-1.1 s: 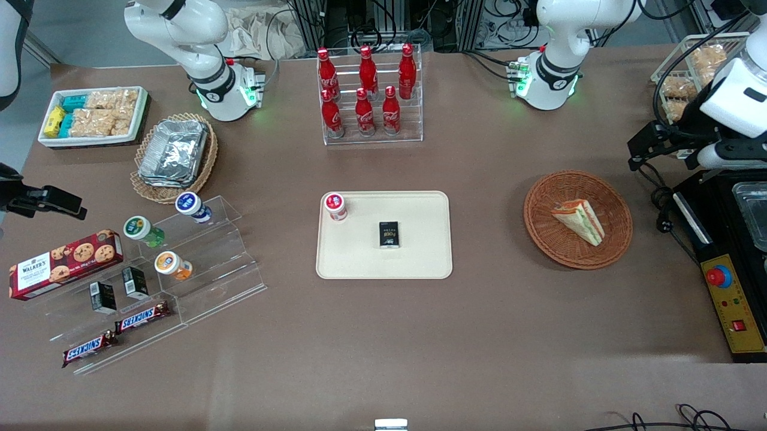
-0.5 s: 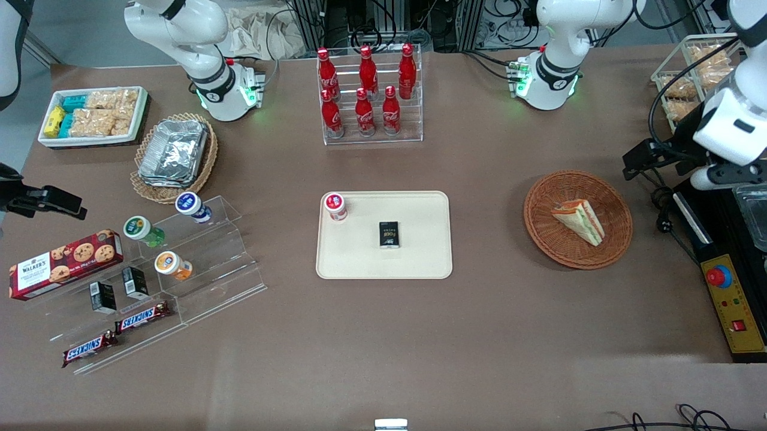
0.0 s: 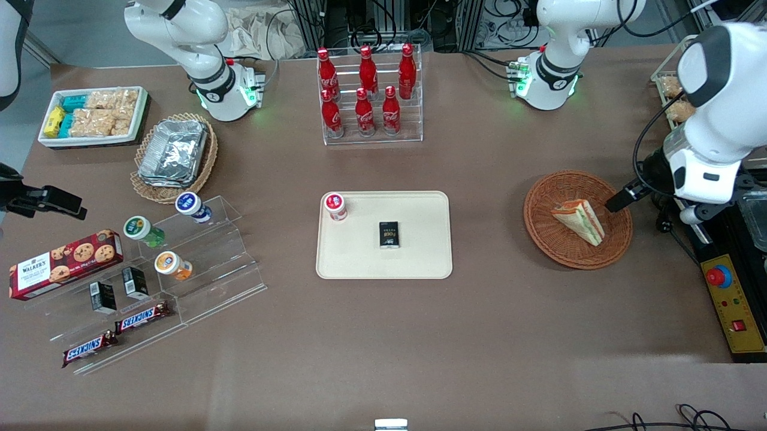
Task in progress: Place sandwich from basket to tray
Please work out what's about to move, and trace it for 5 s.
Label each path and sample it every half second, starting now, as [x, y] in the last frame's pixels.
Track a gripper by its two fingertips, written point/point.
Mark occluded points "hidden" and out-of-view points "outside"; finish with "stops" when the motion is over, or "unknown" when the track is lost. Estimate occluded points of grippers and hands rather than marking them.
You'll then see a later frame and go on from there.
wrapped triangular sandwich: [580, 220] [580, 220] [580, 220] [580, 220] [583, 223] [604, 212] [605, 197] [518, 207] [458, 232] [445, 237] [438, 239]
gripper: [610, 210]/[640, 189] [593, 222]/[611, 198] [580, 227]/[595, 203] [571, 228]/[586, 205] [574, 224]/[580, 215] [591, 212]/[596, 207] [609, 185]/[618, 182] [503, 180]/[513, 180] [448, 214]/[456, 214] [432, 223]/[439, 224] [429, 230]/[438, 230]

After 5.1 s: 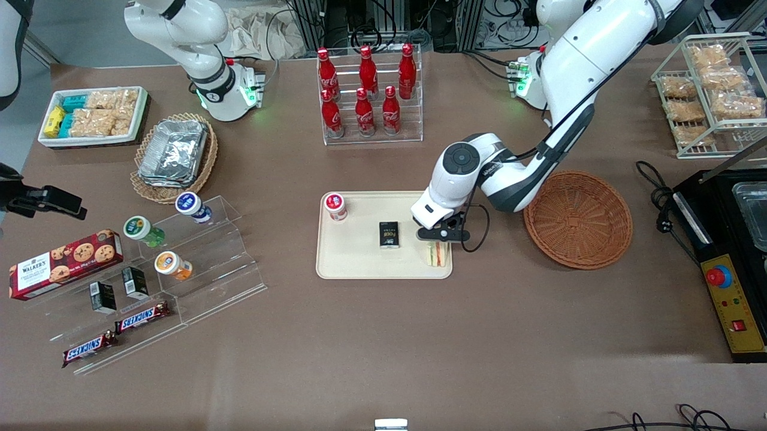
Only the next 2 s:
gripper: [428, 230]/[438, 230] [412, 233]/[443, 233] [428, 242]/[463, 237] [489, 221]/[531, 213] [574, 185]/[622, 185]

